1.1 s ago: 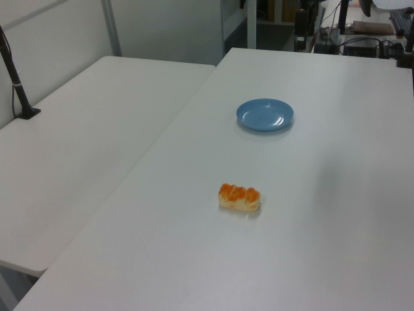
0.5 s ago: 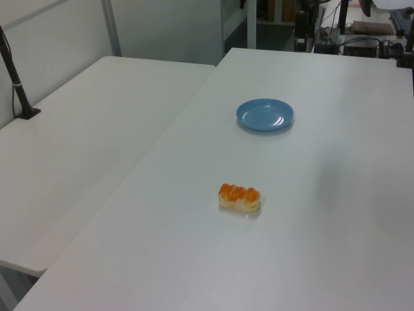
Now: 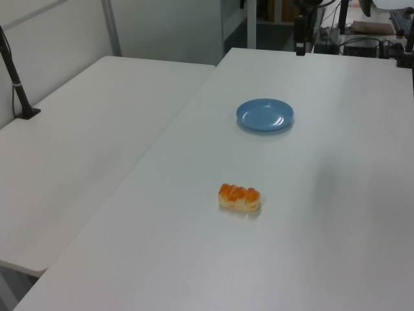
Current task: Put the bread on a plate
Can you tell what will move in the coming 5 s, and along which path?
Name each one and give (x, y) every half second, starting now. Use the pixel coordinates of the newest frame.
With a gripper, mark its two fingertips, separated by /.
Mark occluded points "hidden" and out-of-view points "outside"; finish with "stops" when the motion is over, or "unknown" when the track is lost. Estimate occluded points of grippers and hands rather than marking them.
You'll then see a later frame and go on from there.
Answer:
orange-topped bread roll: (239, 198) (239, 198) (239, 198) (239, 198) (239, 197) (232, 175) (250, 123) (264, 110) (263, 115) stops
gripper: (308, 43)/(301, 56) (287, 71)/(281, 86) (255, 143)/(244, 161) (245, 183)/(235, 203) (245, 194)/(238, 209) (236, 176)/(231, 187) (253, 117)/(251, 125) (269, 109)/(268, 117) (264, 101)/(261, 115) (277, 65)/(270, 78) (318, 28)/(311, 40)

